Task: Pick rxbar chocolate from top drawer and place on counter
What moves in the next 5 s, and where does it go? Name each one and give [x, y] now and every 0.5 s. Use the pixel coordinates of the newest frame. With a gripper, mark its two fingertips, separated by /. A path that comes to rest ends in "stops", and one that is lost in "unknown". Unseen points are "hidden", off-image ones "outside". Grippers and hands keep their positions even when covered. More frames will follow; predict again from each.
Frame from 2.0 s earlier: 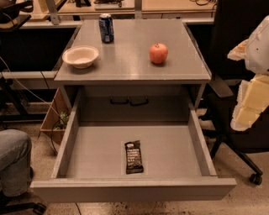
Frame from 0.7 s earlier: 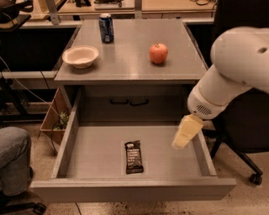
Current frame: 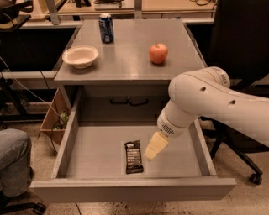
black rxbar chocolate bar: [134, 157] [134, 157] [134, 157] [134, 157] [134, 157] [134, 157] [134, 157] [134, 157] [136, 159] [136, 159] [137, 143]
robot gripper with yellow fingers: [147, 158]/[156, 143] [145, 153]/[154, 141] [136, 145]/[148, 136] [129, 143]/[143, 134] [128, 144]/[143, 135] [123, 152]/[144, 143] [118, 161]/[145, 150] [122, 158]/[142, 152] [126, 157]/[141, 153] [127, 156]/[139, 152] [128, 139]/[140, 136]

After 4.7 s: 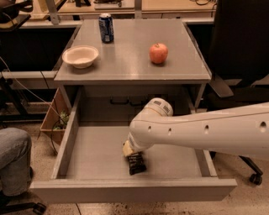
black rxbar chocolate bar: [134, 158] [139, 135] [145, 117] [152, 102] [161, 92] [169, 82] [174, 70] [179, 62] [185, 63] [189, 65] [189, 66]
robot gripper with yellow fingers: [126, 154]/[138, 151] [129, 131]/[142, 128] [135, 113]/[147, 110] [141, 98]/[154, 95] [151, 87]/[163, 84] [160, 78]/[171, 75] [165, 66]/[177, 63] [171, 58]/[182, 55] [176, 60]/[187, 57] [182, 61]/[191, 58] [178, 61]/[191, 55]

